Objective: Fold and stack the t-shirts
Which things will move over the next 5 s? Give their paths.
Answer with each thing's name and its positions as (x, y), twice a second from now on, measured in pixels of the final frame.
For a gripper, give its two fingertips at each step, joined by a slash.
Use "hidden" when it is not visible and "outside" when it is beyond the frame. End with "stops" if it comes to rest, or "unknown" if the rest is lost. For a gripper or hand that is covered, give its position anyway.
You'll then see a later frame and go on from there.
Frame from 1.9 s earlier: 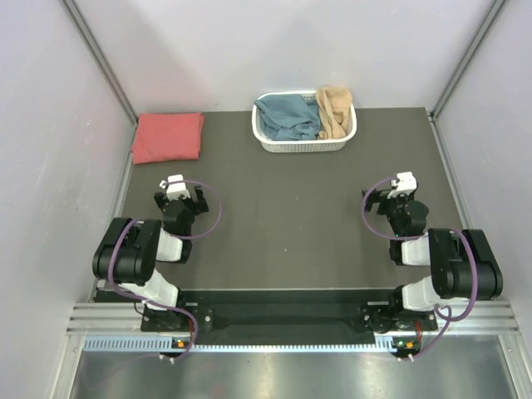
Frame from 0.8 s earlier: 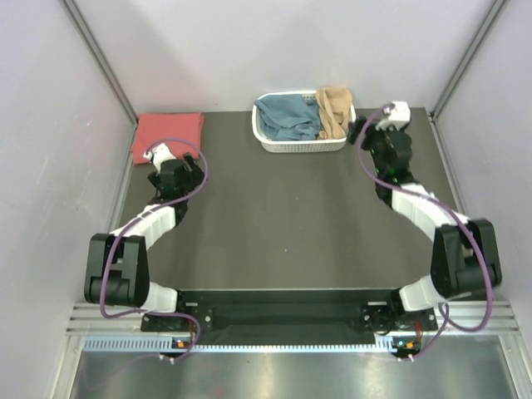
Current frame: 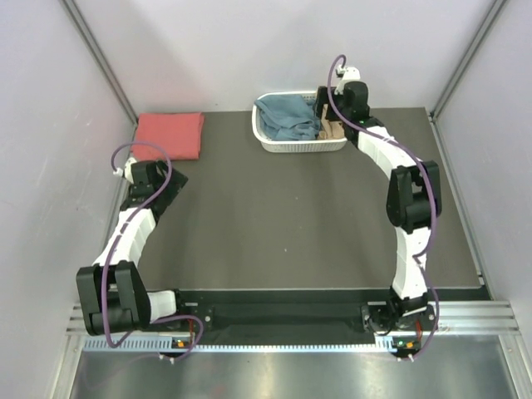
tan t-shirt: (333, 113) (332, 114) (336, 103) (382, 56) (344, 176) (295, 227) (290, 233) (290, 233) (295, 215) (294, 195) (305, 187)
blue t-shirt: (289, 117) (289, 117) (289, 117) (301, 118) stops
robot's left gripper: (169, 199)/(185, 178) (193, 199)/(207, 185) (198, 194)/(213, 182) (204, 194)/(220, 183) (206, 188)/(225, 176) (255, 194)/(276, 191) (292, 234)/(314, 241) (287, 237)/(299, 242) (279, 213)/(279, 213) (235, 177)/(235, 177) (237, 154)/(237, 154)
robot's right gripper: (314, 107)/(335, 106) (323, 118)/(327, 118) (335, 58)/(335, 58) outside (283, 111)/(300, 105) (312, 185)/(329, 183) (325, 213)/(337, 215) (310, 213)/(319, 217) (326, 200)/(326, 200) (385, 168)/(385, 168) (409, 157)/(409, 157)

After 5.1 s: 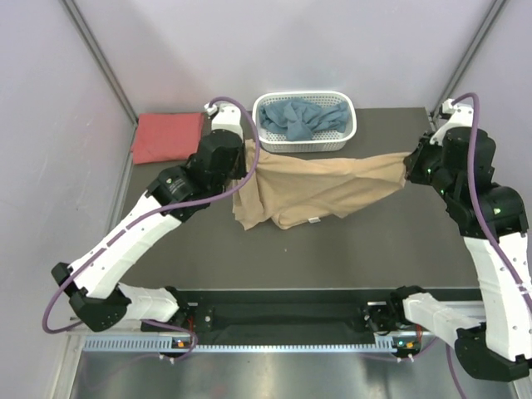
tan t-shirt: (308, 186) (322, 185) (339, 199) (332, 213) (324, 216) (307, 225) (293, 236) (293, 236) (293, 236) (295, 235) (327, 203)
robot's left gripper: (241, 155)/(241, 155) (254, 162)/(254, 162) (258, 198)/(258, 198) (249, 186)/(269, 185) (295, 210)/(317, 217) (238, 133)/(265, 132) (213, 143)/(247, 138) (309, 190)/(332, 203) (311, 211)/(331, 223) (322, 215)/(322, 215) (329, 174)/(329, 174)
robot's right gripper: (409, 158)/(409, 158) (427, 145)/(427, 145) (464, 145)/(464, 145) (369, 137)/(369, 137) (368, 135)/(368, 135) (275, 150)/(275, 150) (300, 192)/(312, 195) (350, 243)/(366, 252) (348, 259)/(359, 267) (347, 249)/(348, 250) (384, 143)/(384, 143)

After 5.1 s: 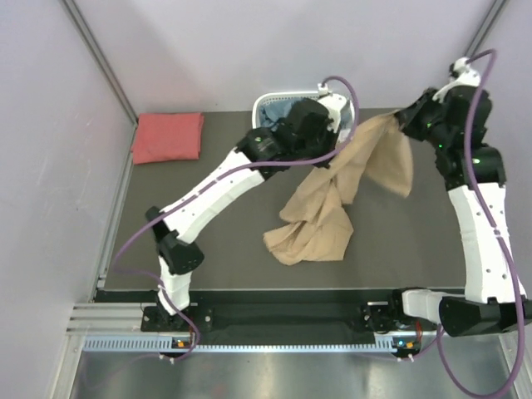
tan t-shirt: (339, 191) (357, 173) (362, 166) (284, 231) (287, 233) stops
robot's left gripper: (334, 156)/(334, 156) (355, 156)/(355, 156) (296, 130)/(296, 130) (220, 187)/(220, 187) (227, 189)/(227, 189) (273, 178)/(284, 180) (212, 194)/(227, 192) (209, 214)/(223, 211) (207, 218)/(220, 217) (207, 218)/(219, 217) (213, 222)/(213, 222)
robot's right gripper: (399, 114)/(399, 114) (468, 72)/(468, 72) (386, 35)/(386, 35) (262, 124)/(262, 124) (326, 156)/(332, 157) (352, 220)/(358, 222) (345, 223)/(352, 224) (342, 243)/(349, 244) (343, 249)/(351, 250) (344, 253)/(351, 254) (345, 260)/(352, 261)

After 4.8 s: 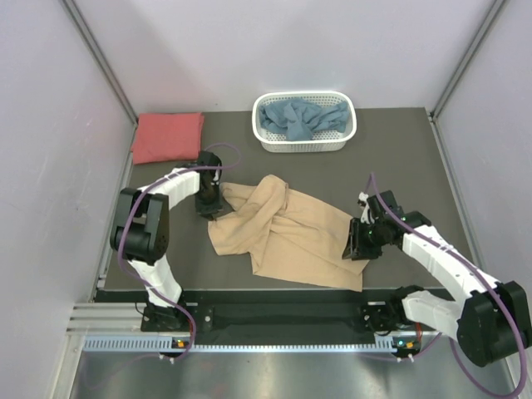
tan t-shirt: (289, 235) (288, 235) (288, 235) (288, 235) (285, 233) (277, 212) (297, 172) (281, 149) (268, 146) (237, 203) (263, 167)
robot's left gripper: (214, 219)/(215, 219) (211, 219)/(211, 219) (210, 220)/(210, 220) (210, 217)/(210, 217) (210, 219)/(210, 219) (204, 194)/(204, 194) (184, 109)/(184, 109) (153, 61)/(153, 61) (66, 25)/(66, 25) (37, 32)/(37, 32) (144, 11)/(144, 11)
robot's right gripper: (344, 256)/(351, 258) (350, 267)/(356, 267) (347, 279)/(356, 280) (350, 280)/(359, 281) (356, 279)/(356, 279) (348, 208)/(348, 208) (384, 113)/(384, 113) (409, 76)/(409, 76) (470, 105)/(470, 105) (429, 120)/(429, 120) (402, 98)/(402, 98)

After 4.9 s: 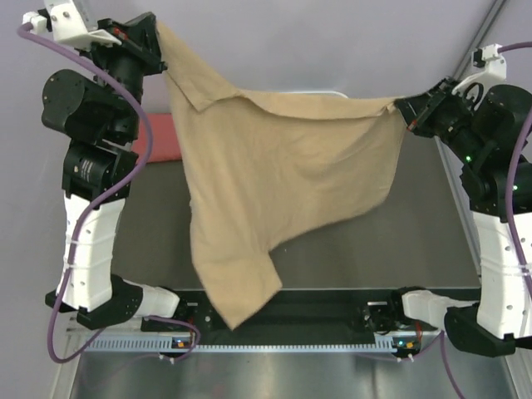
tan t-shirt: (266, 170) (246, 144) (231, 206) (282, 242) (298, 231) (301, 226) (302, 231) (300, 237) (299, 242) stops
robot's left gripper: (147, 12)/(147, 12) (62, 38)/(62, 38) (1, 68)/(1, 68) (228, 105)/(228, 105) (232, 125)/(232, 125) (232, 109)/(232, 109) (239, 142)/(239, 142) (226, 159)/(226, 159) (218, 185)/(218, 185) (208, 207)/(217, 203) (207, 193)/(225, 184)
robot's right gripper: (399, 99)/(399, 99) (430, 113)/(430, 113) (444, 152)/(444, 152) (384, 163)/(384, 163) (391, 160)/(391, 160) (397, 153)/(397, 153) (400, 159)/(400, 159) (403, 174)/(403, 174) (401, 195)/(401, 195) (397, 209)/(403, 211) (393, 182)/(408, 188)

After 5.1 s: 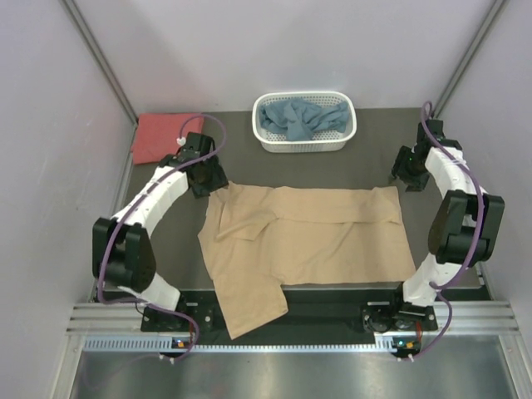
robot's left gripper: (210, 194)/(225, 187) (213, 189)/(225, 184) (222, 188)/(228, 185) (226, 188)/(234, 183) (228, 190)/(231, 188) (223, 190)/(223, 190) (215, 187)/(215, 187) stops
robot's right gripper: (391, 183)/(406, 190) (397, 187)/(412, 193) (394, 191)/(406, 196) (386, 190)/(396, 196) (383, 191)/(391, 197) (383, 193)/(389, 197) (388, 195)/(395, 199) (391, 198)/(395, 200) (392, 205)/(402, 210) (391, 221)/(397, 226) (391, 217)/(397, 222)

